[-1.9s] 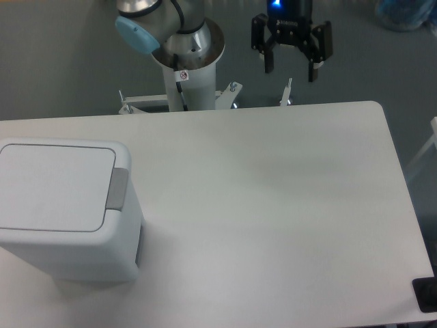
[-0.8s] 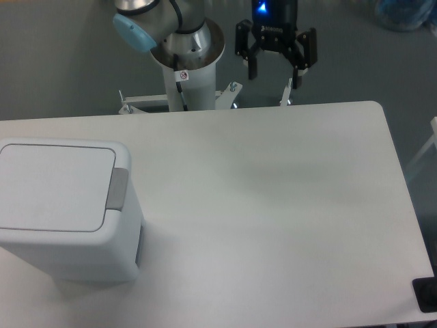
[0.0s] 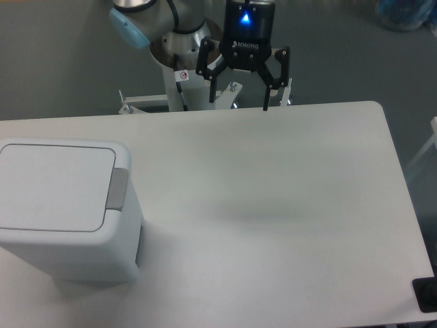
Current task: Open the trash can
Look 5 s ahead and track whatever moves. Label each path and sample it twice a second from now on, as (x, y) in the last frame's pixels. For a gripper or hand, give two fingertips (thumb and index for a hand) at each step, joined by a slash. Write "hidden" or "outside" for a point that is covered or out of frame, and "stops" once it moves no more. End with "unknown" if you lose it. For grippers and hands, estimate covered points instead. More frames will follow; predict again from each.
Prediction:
white trash can lid: (54, 187) (54, 187) (54, 187) (54, 187) (43, 184) (20, 177) (1, 172) (0, 177) stops
blue plastic water bottle: hidden hidden hidden hidden hidden hidden hidden hidden hidden (55, 191) (61, 178)
blue cartoon snack wrapper: hidden hidden hidden hidden hidden hidden hidden hidden (58, 222) (61, 205) (66, 202)
human hand: outside outside (89, 259)/(91, 233) (74, 214)/(70, 178) (65, 189)/(58, 148) outside outside outside (45, 217)/(25, 204) (45, 205)/(27, 187) (50, 198)/(26, 167)
gripper: (264, 110)/(214, 103) (261, 112)/(211, 102) (290, 109)/(240, 101) (306, 95)/(256, 88) (312, 84)/(261, 79) (334, 67)/(284, 66) (340, 62)/(290, 62) (344, 59)/(293, 60) (342, 61)/(292, 61) stops

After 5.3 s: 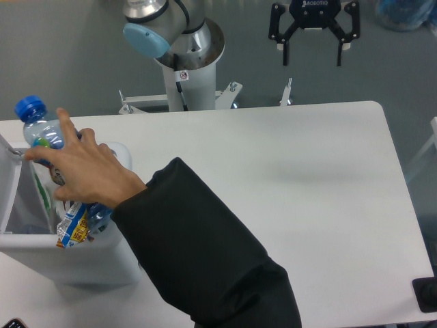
white trash can lid: (0, 176) (0, 176) (0, 176) (0, 176) (0, 176) (24, 179) (49, 186) (55, 191) stops
blue plastic water bottle: (67, 166) (75, 164) (158, 191) (241, 219) (241, 212) (246, 208) (252, 203) (254, 201) (250, 211) (251, 214) (253, 216)
blue cartoon snack wrapper: (70, 204) (68, 196) (141, 209) (214, 222) (205, 220) (198, 225) stops
human hand: (55, 195)/(25, 155) (52, 197)/(31, 146) (139, 211)/(135, 166) (225, 225)/(240, 187) (143, 225)/(157, 192) (15, 257)/(17, 214) (53, 237)/(56, 196) (203, 217)/(226, 188) (249, 228)/(276, 200) outside outside
gripper: (340, 64)/(290, 64) (340, 64)/(290, 64) (340, 65)/(290, 65) (340, 65)/(290, 65) (341, 65)/(291, 65) (339, 66)/(289, 66) (338, 66)/(288, 65) (337, 68)/(287, 67) (335, 67)/(286, 67) stops

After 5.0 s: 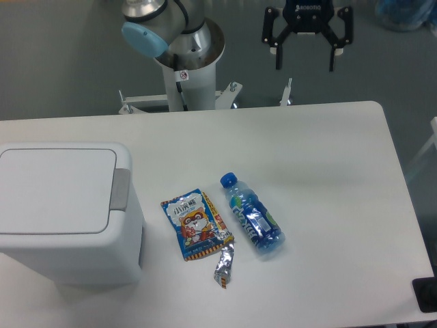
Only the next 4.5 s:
white trash can lid: (55, 191) (55, 191) (55, 191) (55, 191) (55, 191) (55, 191) (55, 191) (55, 191) (35, 187) (11, 181)
gripper: (333, 69)/(283, 68) (322, 74)/(272, 72) (267, 108)/(215, 102) (204, 168)/(149, 157) (182, 192)/(128, 181) (175, 202)/(122, 191) (174, 205)/(122, 193) (174, 207)/(123, 195) (174, 206)/(123, 194) (174, 198)/(119, 185)

